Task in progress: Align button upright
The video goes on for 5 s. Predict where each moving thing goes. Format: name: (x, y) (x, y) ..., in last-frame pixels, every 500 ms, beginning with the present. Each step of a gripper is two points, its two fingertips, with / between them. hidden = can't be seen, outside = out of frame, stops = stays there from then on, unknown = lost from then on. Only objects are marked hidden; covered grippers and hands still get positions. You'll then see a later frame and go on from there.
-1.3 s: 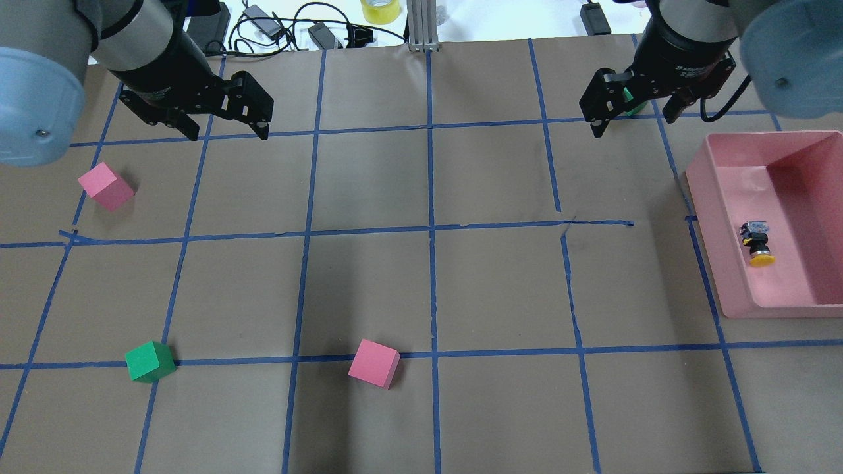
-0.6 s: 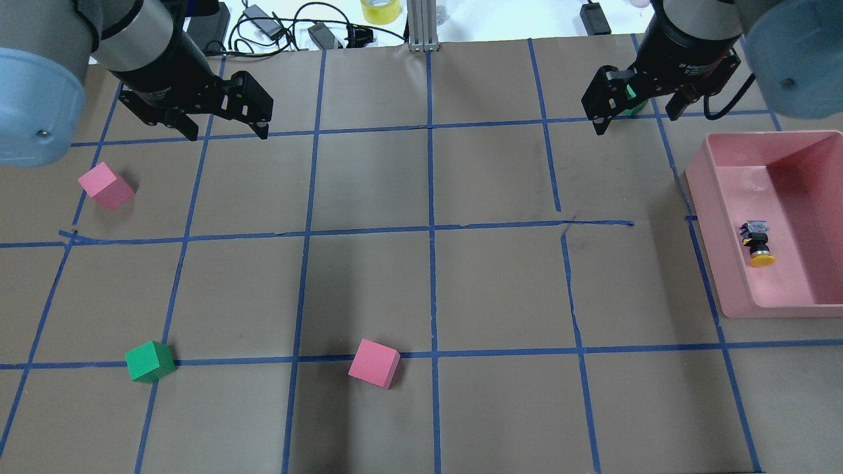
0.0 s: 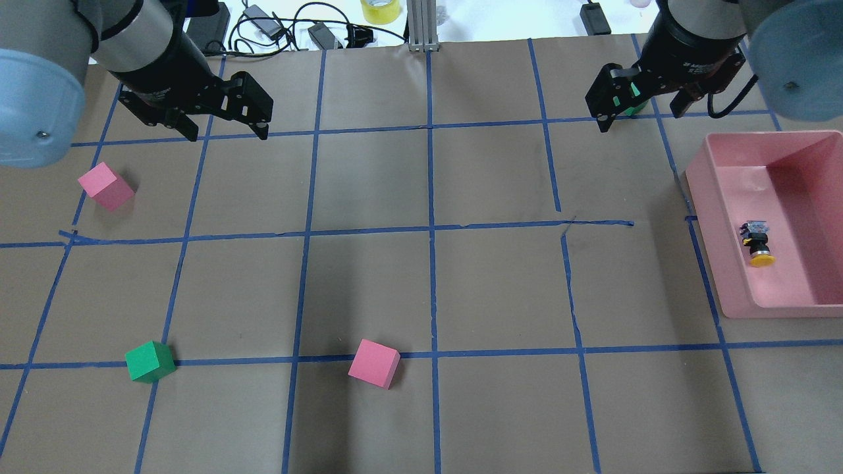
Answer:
yellow-capped black push button: (757, 244) (757, 244) (757, 244) (757, 244) (757, 244) (757, 244) (758, 244) (761, 244) (768, 248) (794, 230) (818, 199)
robot's right gripper: (603, 125)/(670, 113) (603, 128)/(671, 116) (650, 119)/(719, 113) (742, 138)/(812, 141) (771, 172)/(837, 178) (746, 216)/(803, 224) (745, 230)/(800, 237) (750, 239)/(803, 245) (748, 247)/(796, 251) (779, 230)/(804, 233) (801, 200)/(828, 201)

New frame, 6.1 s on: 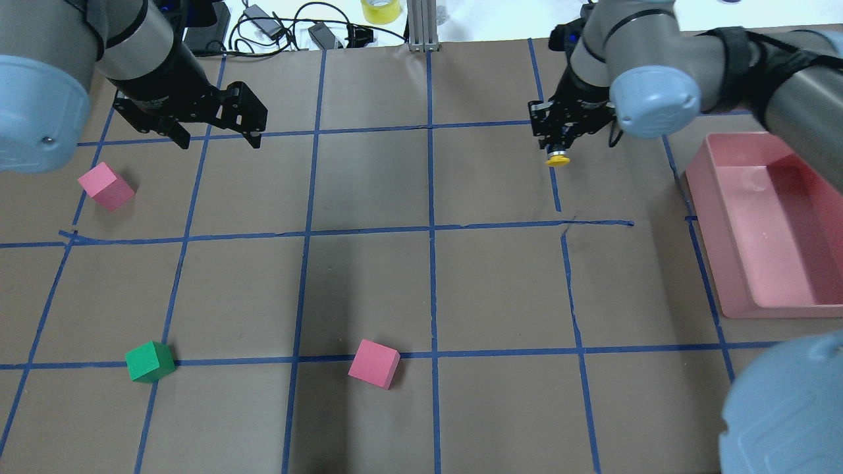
yellow-capped black push button: (556, 146) (466, 156) (424, 170) (422, 193) (411, 197) (415, 194) (421, 193) (425, 192) (425, 192) hidden hidden
robot's left gripper: (190, 144)/(255, 142) (190, 144)/(256, 142) (190, 144)/(255, 143) (190, 144)/(255, 143) (190, 145)/(256, 143) (198, 153)/(262, 151) (226, 164)/(288, 159) (303, 158)/(360, 152) (354, 172)/(405, 167) (384, 184)/(430, 176) (401, 196)/(445, 188)
robot's right gripper: (545, 143)/(567, 143) (449, 154)/(468, 154) (411, 166)/(429, 168) (409, 190)/(427, 193) (401, 189)/(424, 192) (400, 173)/(440, 176) (470, 143)/(517, 139) (529, 122)/(587, 115) (536, 116)/(597, 109) (559, 133)/(621, 120) (569, 133)/(630, 116)

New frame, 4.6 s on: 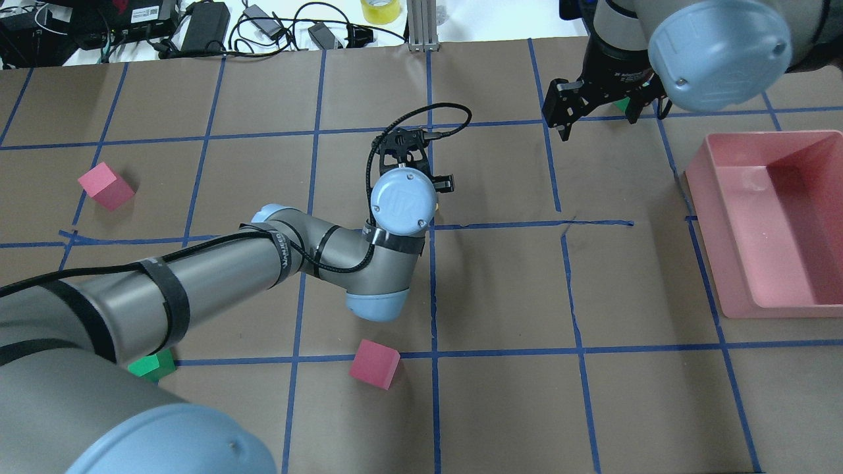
yellow-capped black push button: hidden hidden hidden hidden hidden (435, 177) (446, 199) (441, 202) (435, 205) (432, 213) (432, 213)
robot's left gripper: (389, 189)/(434, 181) (403, 195)/(446, 188) (410, 204)/(450, 199) (421, 202)/(440, 199) (421, 175)/(441, 171) (428, 188)/(444, 173) (450, 213)/(458, 194) (446, 210)/(452, 190) (441, 215)/(446, 195) (436, 219)/(444, 191) (420, 191)/(434, 144)
robot's right gripper: (564, 135)/(626, 120) (570, 130)/(631, 113) (572, 126)/(633, 105) stops

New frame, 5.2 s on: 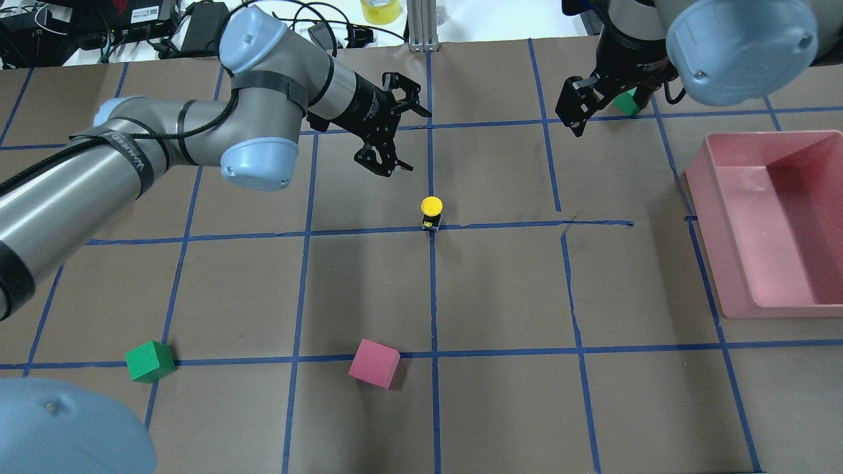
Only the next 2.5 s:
robot's left gripper: (410, 165)/(426, 116) (391, 121)/(413, 59) (327, 138)/(379, 93) (220, 117)/(285, 105) (175, 130)/(246, 125) (181, 138)/(252, 133)

